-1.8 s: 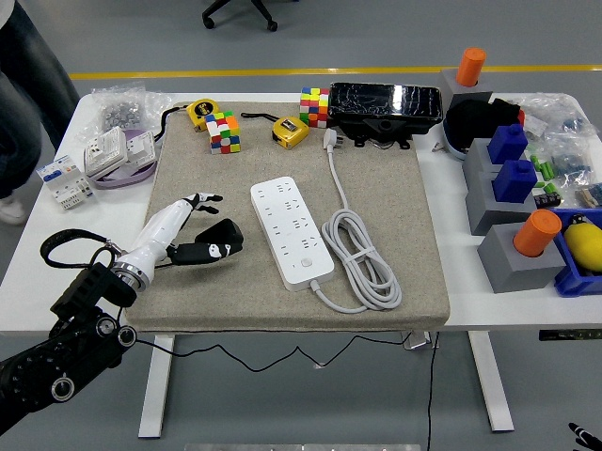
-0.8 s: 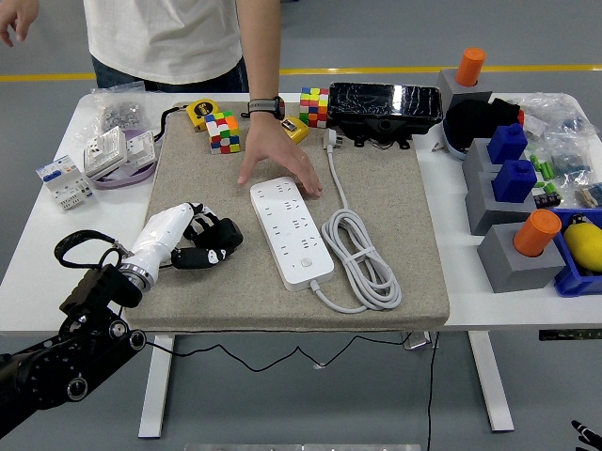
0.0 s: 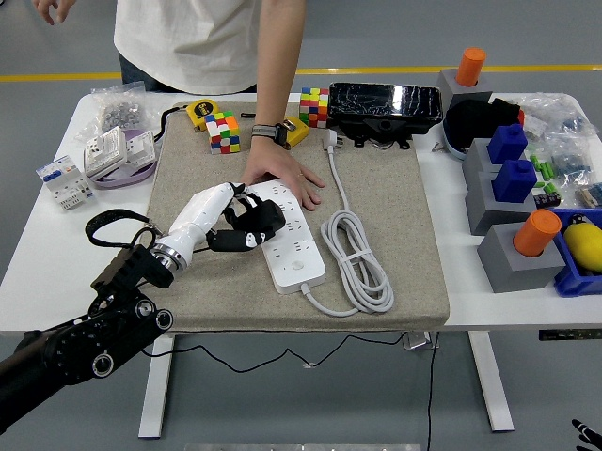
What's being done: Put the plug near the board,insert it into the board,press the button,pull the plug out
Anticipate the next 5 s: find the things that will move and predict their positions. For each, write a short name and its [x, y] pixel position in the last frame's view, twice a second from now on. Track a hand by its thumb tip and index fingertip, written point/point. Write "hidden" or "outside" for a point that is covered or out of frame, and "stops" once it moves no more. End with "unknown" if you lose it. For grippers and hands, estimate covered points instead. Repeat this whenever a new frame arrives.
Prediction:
black power adapter plug: [261, 221] [255, 227] [251, 228] stops
left robot hand: [271, 235]/[260, 200] [265, 241]/[255, 208] [262, 243]/[251, 209] [261, 245]/[252, 210] [260, 246]/[251, 211] [260, 247]/[250, 211] [260, 247]/[250, 211] [259, 244]/[249, 196] [258, 246]/[247, 190] [258, 262]/[244, 224] [267, 259]/[253, 220]
human hand on the left: [61, 21]/[52, 23] [70, 24]/[61, 26] [72, 25]/[64, 28] [69, 27]/[60, 29] [69, 27]/[59, 30] [69, 28]/[60, 31] [70, 29]/[62, 33] [73, 32]/[64, 35] [75, 35]/[67, 38] [76, 35]/[68, 39] [80, 38]/[72, 43]

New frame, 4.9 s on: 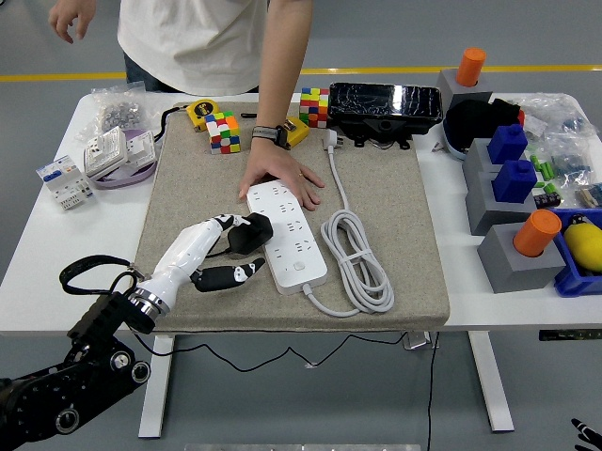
left robot hand: [264, 260]/[250, 222] [275, 255]/[263, 217] [286, 252]/[277, 217] [300, 250]/[296, 218] [308, 267]/[309, 226] [299, 306]/[308, 250] [292, 315]/[302, 263] [295, 306]/[305, 262] [307, 267]/[310, 241] [294, 212]/[290, 187] [301, 234]/[299, 210]
human hand on the left: [80, 38]/[71, 42] [81, 39]/[72, 44] [80, 40]/[71, 45] [79, 41]/[71, 45] [80, 41]/[71, 46] [79, 42]/[71, 46] [79, 42]/[71, 47] [81, 43]/[74, 48] [88, 43]/[81, 48] stops

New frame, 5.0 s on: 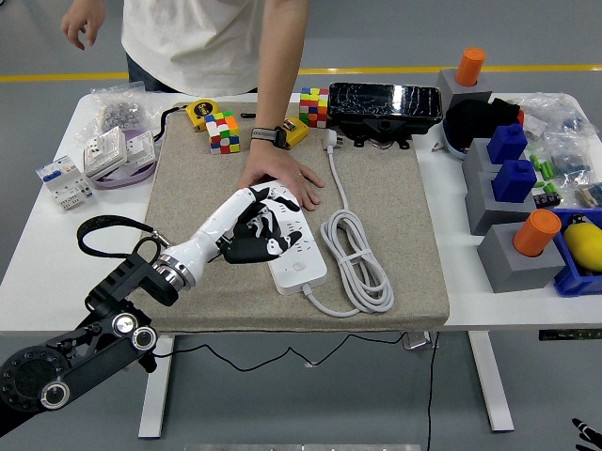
left robot hand: [301, 234]/[299, 210] [289, 299]/[294, 246] [288, 307]/[297, 263] [290, 307]/[299, 266] [292, 307]/[301, 265] [289, 309]/[299, 267] [303, 265]/[306, 230] [297, 245]/[292, 202] [282, 248]/[273, 192] [274, 246]/[265, 200] [276, 244]/[263, 210]
right robot hand: [579, 434]/[572, 419] [579, 434]/[572, 419] [581, 434]/[574, 419] [581, 435]/[574, 420] [582, 435]/[574, 420] [582, 435]/[575, 420] [581, 443]/[575, 427] [580, 448]/[573, 433] [580, 449]/[573, 437] [585, 449]/[578, 439] [587, 449]/[580, 441]

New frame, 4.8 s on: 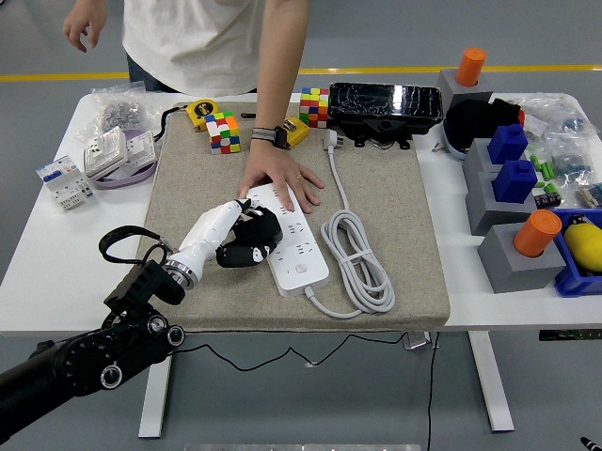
black power adapter plug: [258, 230] [261, 227] [230, 217] [223, 232] [221, 241] [222, 245] [223, 248] [224, 258] stops
left robot hand: [275, 245]/[262, 211] [278, 241]/[264, 208] [249, 229]/[236, 195] [241, 245]/[233, 212] [242, 239]/[225, 194] [242, 221]/[214, 164] [231, 203]/[201, 152] [226, 199]/[196, 152] [211, 187]/[183, 146] [200, 172]/[174, 135] [195, 161]/[171, 125]
human hand on the left: [93, 47]/[86, 52] [95, 45]/[88, 50] [102, 36]/[96, 40] outside outside outside outside outside outside outside outside
human hand on the right: [241, 197]/[291, 210] [241, 197]/[292, 210] [243, 196]/[293, 207] [212, 97]/[240, 104] outside outside outside outside outside outside outside

